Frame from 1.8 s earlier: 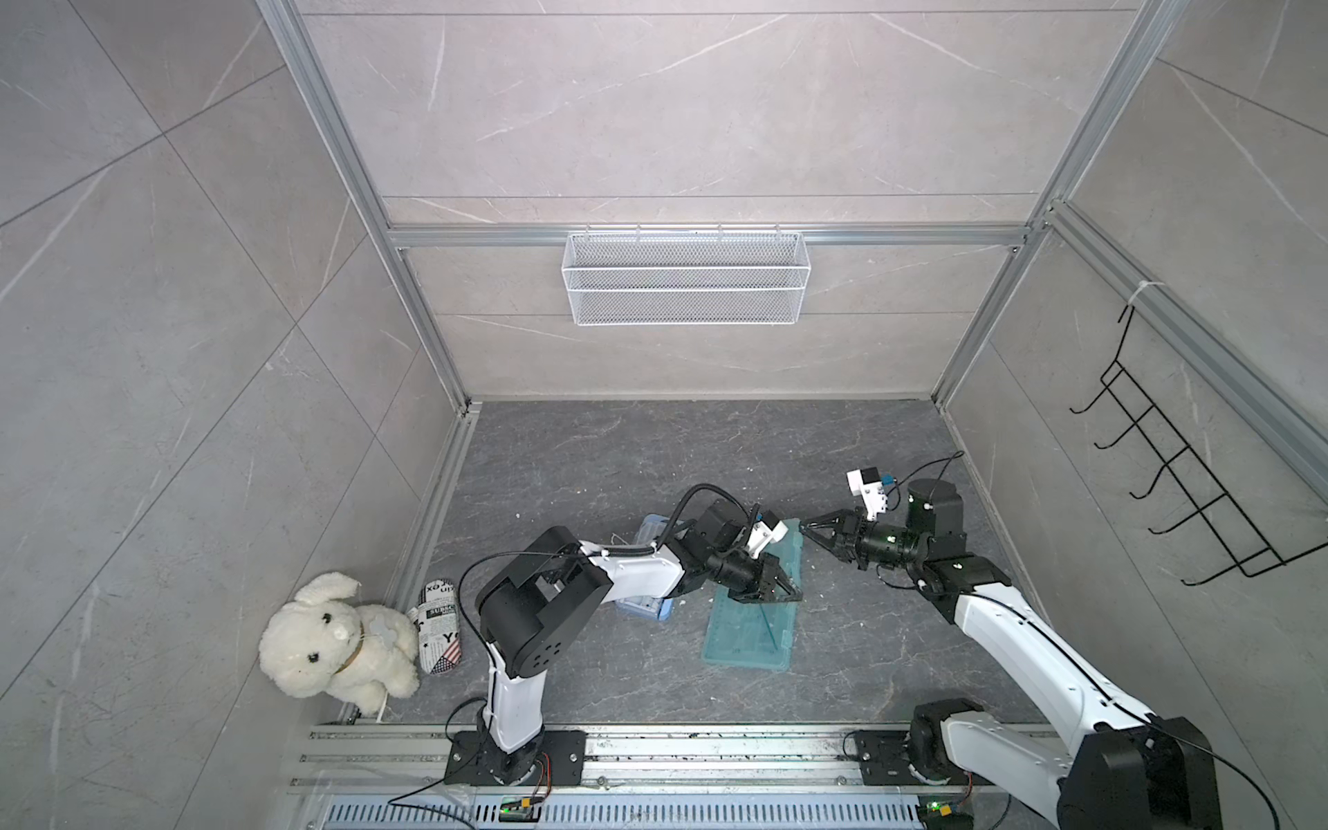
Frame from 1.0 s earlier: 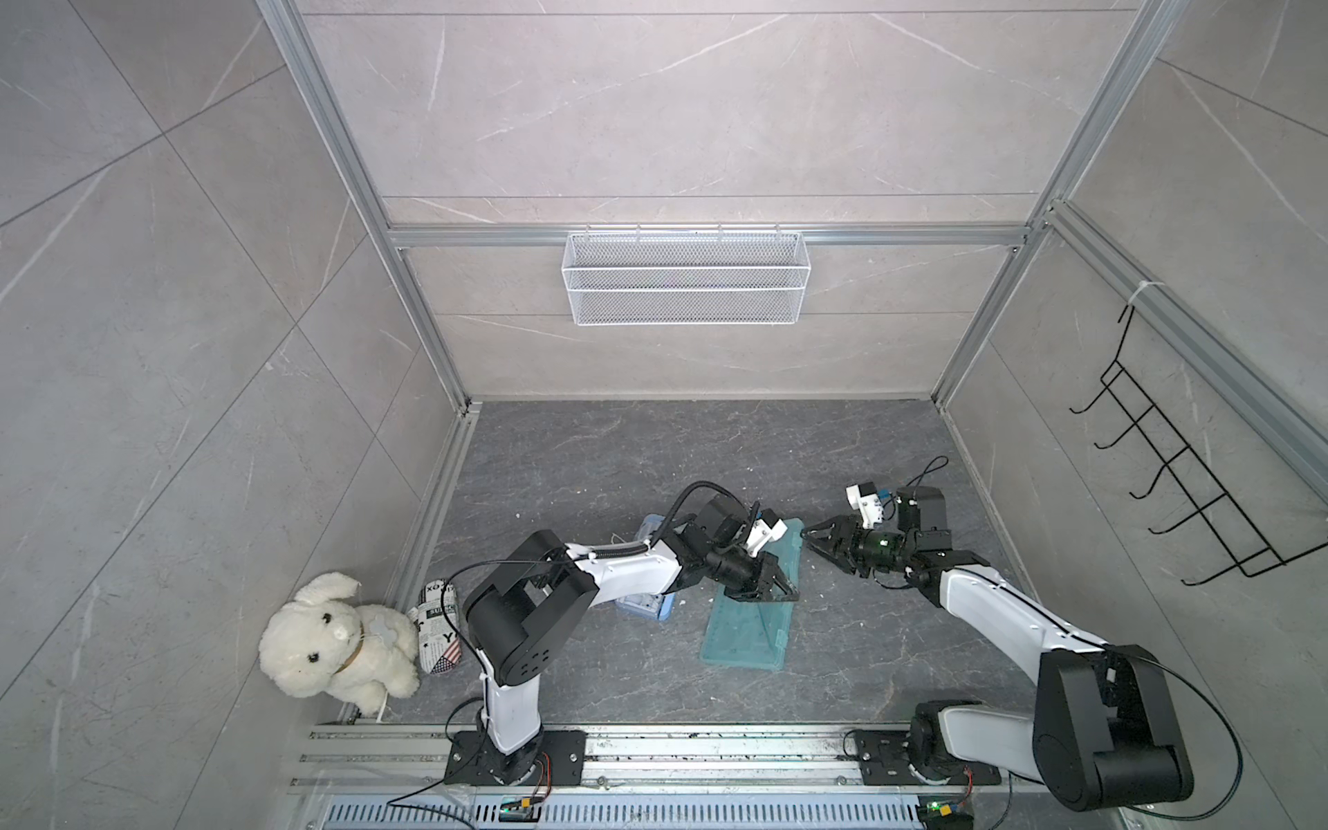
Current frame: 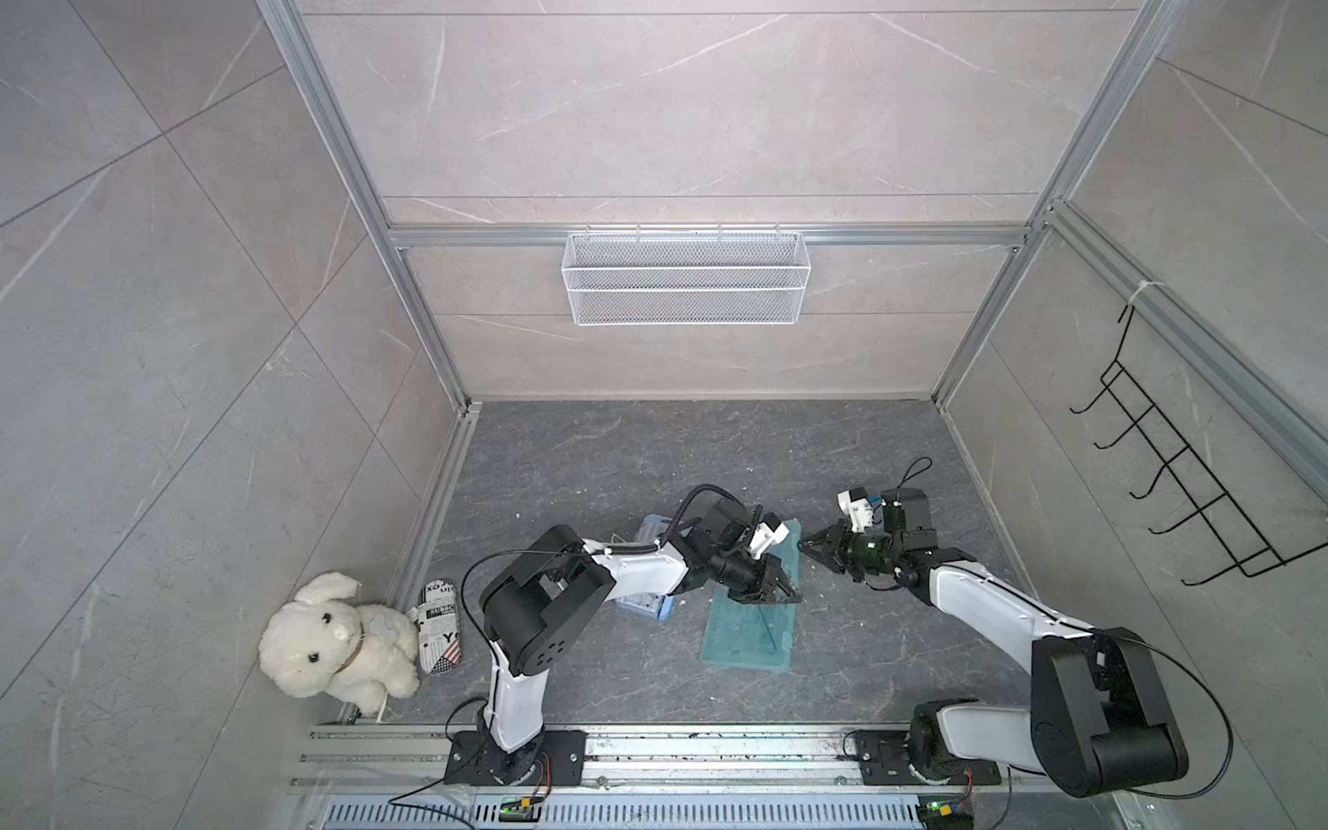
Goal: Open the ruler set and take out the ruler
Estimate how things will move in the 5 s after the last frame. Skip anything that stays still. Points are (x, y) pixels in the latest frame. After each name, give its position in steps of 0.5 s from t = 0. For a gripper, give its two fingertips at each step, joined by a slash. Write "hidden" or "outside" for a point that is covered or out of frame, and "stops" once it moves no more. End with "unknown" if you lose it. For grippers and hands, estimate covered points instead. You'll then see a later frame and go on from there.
teal plastic ruler case: (753, 593) (760, 599) (770, 584) (777, 571) stops
clear straight ruler: (766, 596) (773, 601) (782, 586) (790, 573) stops
robot's left gripper: (799, 603)/(801, 603) (805, 612)/(808, 612) (804, 603)/(806, 602) (819, 569)/(822, 568) stops
robot's right gripper: (797, 544)/(798, 545) (793, 537)/(798, 542) (812, 549)/(820, 556) (810, 612)/(817, 619) (807, 612)/(813, 618) (808, 607)/(812, 611) stops

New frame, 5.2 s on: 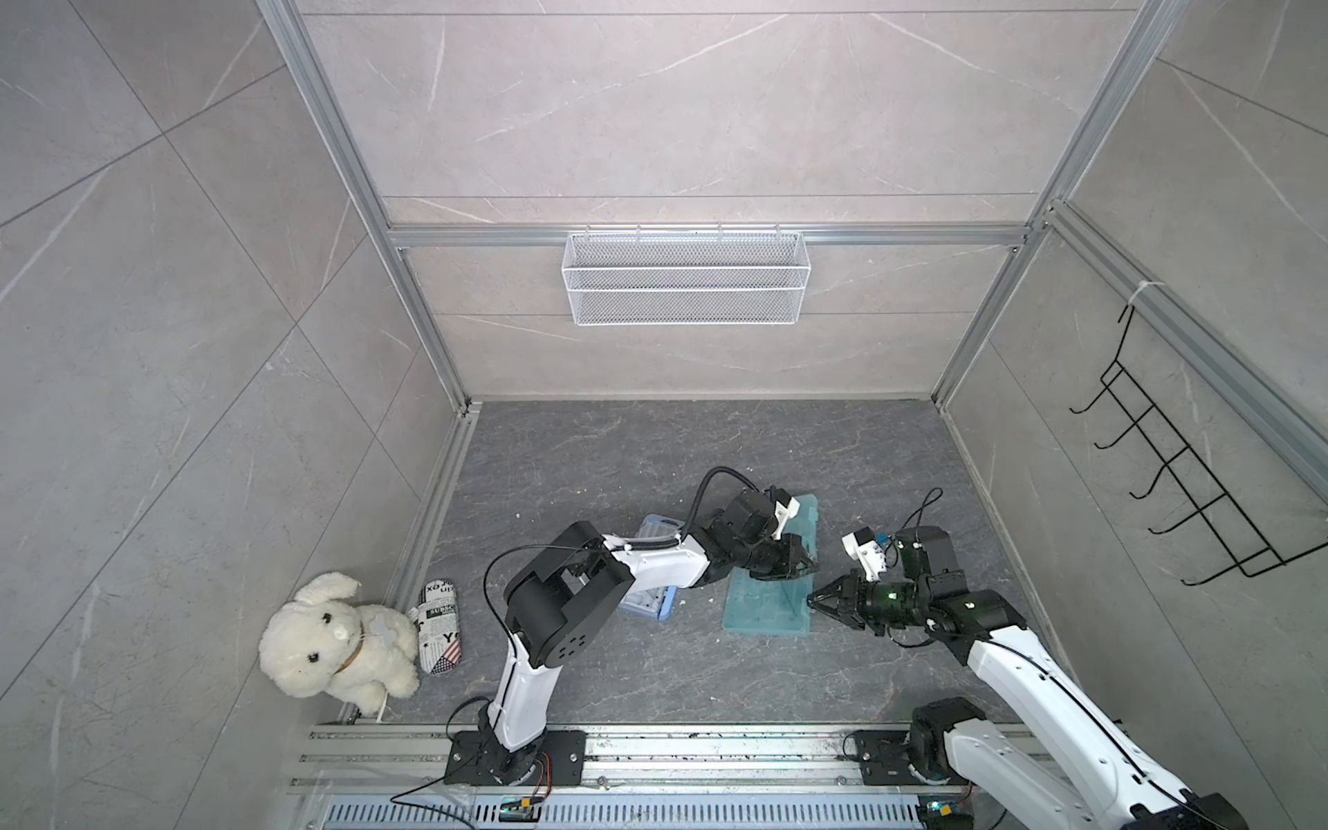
teal plastic ruler case: (774, 566) (764, 581) (758, 591) (757, 595) (757, 597) (752, 596) (746, 594) (754, 591) (763, 587) stops
clear straight ruler: (786, 569) (777, 584) (770, 595) (770, 599) (769, 601) (765, 600) (758, 600) (765, 597) (773, 593) stops
robot's left gripper: (815, 568)/(818, 568) (811, 577)/(814, 578) (796, 602)/(801, 603) (797, 606)/(801, 607) (794, 591)/(808, 597) (789, 611)/(803, 619) (791, 615)/(794, 616) (798, 612)/(800, 613) (803, 602)/(805, 604) stops
robot's right gripper: (807, 600)/(808, 601) (826, 574)/(840, 581) (830, 584)/(846, 594) (825, 590)/(841, 599) (845, 586)/(861, 598) (854, 585)/(870, 598) (849, 586)/(864, 598) (840, 566)/(851, 575) (835, 566)/(844, 576) (830, 554)/(838, 564) (828, 546)/(834, 554)

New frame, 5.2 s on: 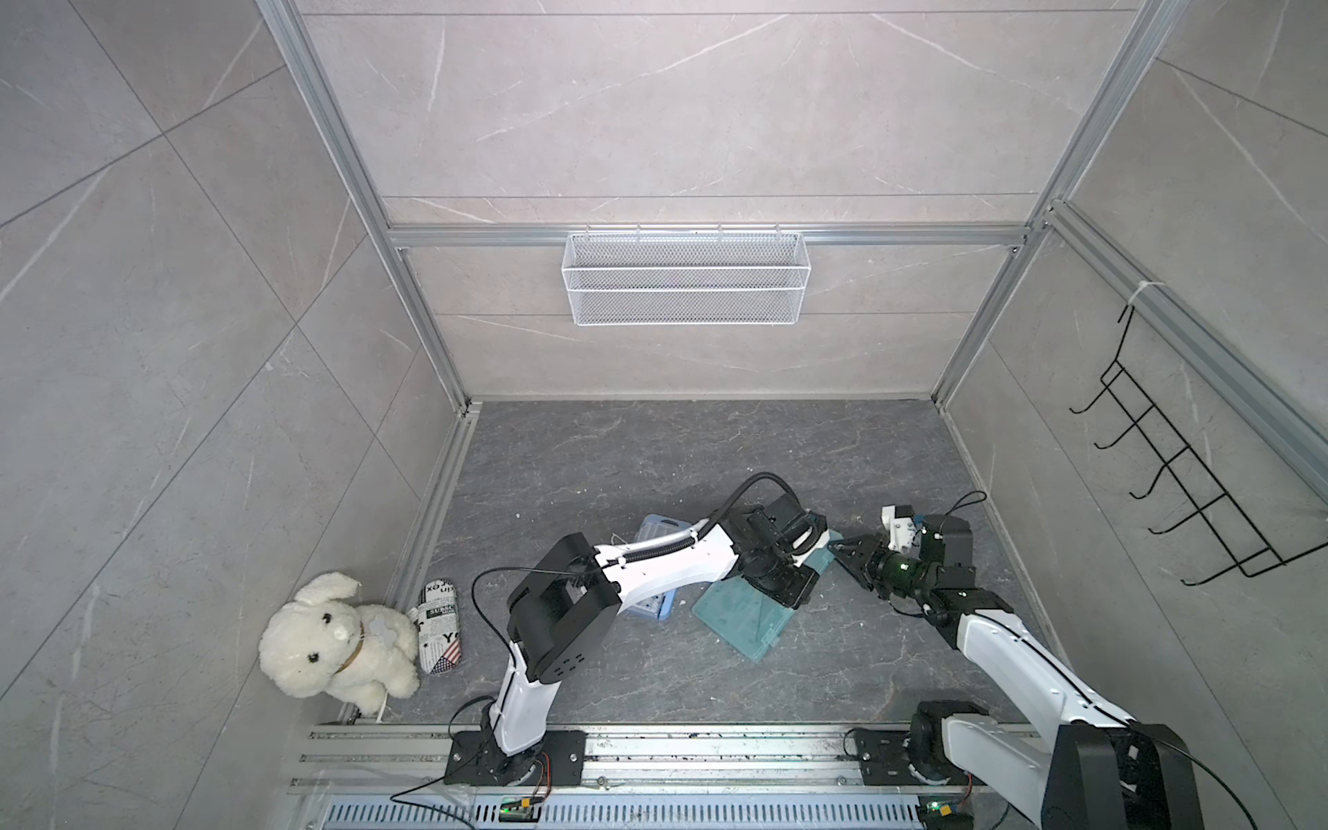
teal plastic ruler case: (768, 585) (768, 585) (758, 583) (746, 579) (736, 581) (756, 577) stops
clear straight ruler: (778, 591) (778, 591) (769, 589) (757, 586) (748, 587) (769, 584) stops
robot's left gripper: (807, 601)/(809, 602) (807, 601)/(809, 603) (808, 600)/(810, 602) (795, 597)/(797, 598) (777, 597)/(779, 598) (799, 585)/(811, 589) (777, 565)/(808, 573) (712, 530)/(742, 530) (720, 542)/(748, 541) stops
robot's right gripper: (828, 545)/(832, 552) (827, 546)/(831, 553) (826, 551)/(829, 556) (834, 554)/(834, 554) (838, 563)/(845, 569) (834, 568)/(847, 580) (831, 564)/(846, 579) (819, 550)/(832, 568) (814, 542)/(825, 560) stops

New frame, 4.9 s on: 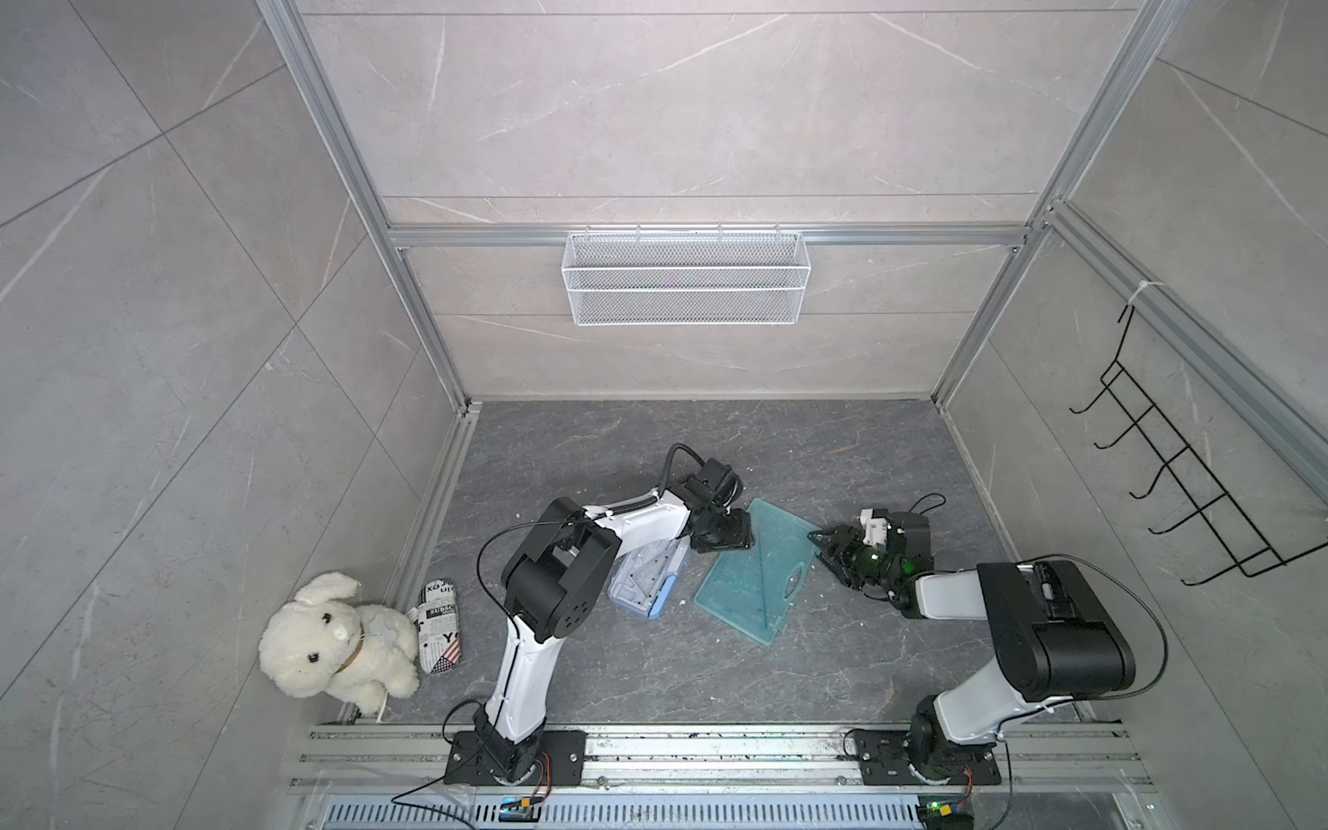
robot's left gripper: (729, 546)/(756, 543) (730, 545)/(758, 542) (717, 532)/(761, 526) (624, 486)/(670, 471) (619, 520)/(665, 510) (698, 537)/(744, 546) (713, 540)/(757, 547) stops
robot's right gripper: (808, 535)/(817, 553) (809, 535)/(818, 553) (803, 505)/(811, 522) (734, 483)/(748, 494) (733, 493)/(754, 499) (811, 549)/(831, 564) (803, 548)/(821, 564) (797, 533)/(811, 549) (798, 528)/(811, 544) (798, 525)/(810, 541) (795, 562)/(812, 575)

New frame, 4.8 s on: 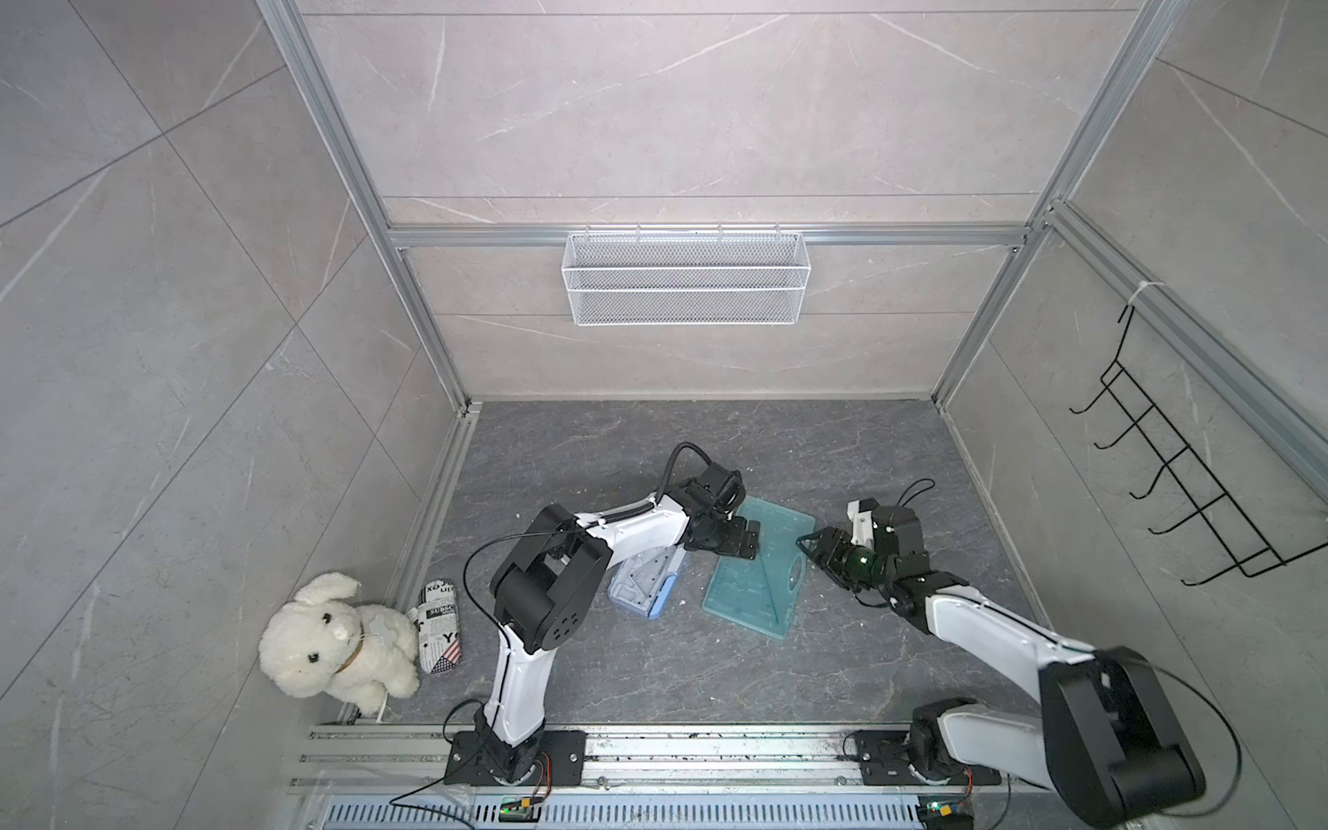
teal plastic ruler case: (759, 566) (759, 566) (759, 566) (759, 566) (759, 565) (758, 562) (753, 555) (735, 551) stops
robot's left gripper: (716, 544)/(759, 549) (715, 550)/(758, 554) (714, 550)/(757, 552) (710, 525)/(757, 526) (694, 524)/(741, 524) (679, 522)/(728, 522) (630, 510)/(684, 505) (599, 524)/(653, 517) (625, 538)/(676, 537) (671, 570)/(720, 585) (676, 569)/(725, 582)
robot's right gripper: (797, 542)/(812, 556) (790, 609)/(810, 622) (784, 615)/(801, 630) (778, 610)/(794, 625) (776, 603)/(790, 618) (772, 580)/(786, 594) (717, 550)/(734, 560) (668, 535)/(690, 536) (723, 543)/(747, 540) (756, 561)/(774, 558) (748, 572)/(767, 569)

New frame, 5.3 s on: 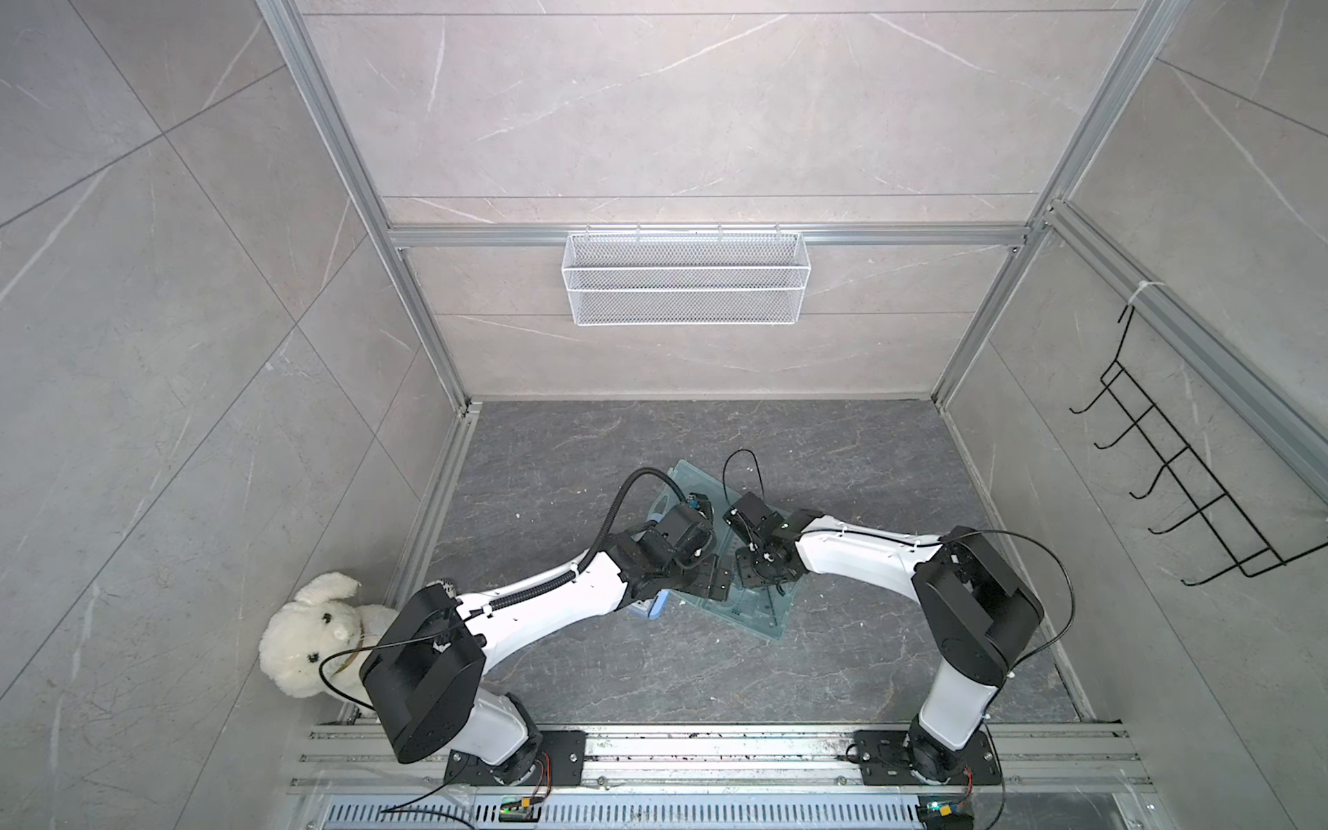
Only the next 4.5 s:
clear straight ruler: (772, 573) (772, 573) (772, 573) (789, 567) (855, 525) (878, 512) (882, 506) stops
robot's left gripper: (682, 563)/(731, 576) (682, 564)/(732, 575) (684, 565)/(733, 576) (678, 534)/(731, 544) (685, 542)/(736, 553) (690, 541)/(740, 552) (687, 543)/(737, 554) (664, 532)/(717, 535) (645, 559)/(696, 556) (646, 561)/(697, 558)
robot's right gripper: (750, 574)/(766, 571) (755, 574)/(765, 572) (753, 570)/(763, 568) (773, 557)/(783, 556) (849, 508)/(859, 511) (883, 499)/(890, 506) (878, 491)/(890, 503) (840, 495)/(856, 506) (765, 563)/(785, 561) (753, 593)/(775, 587)

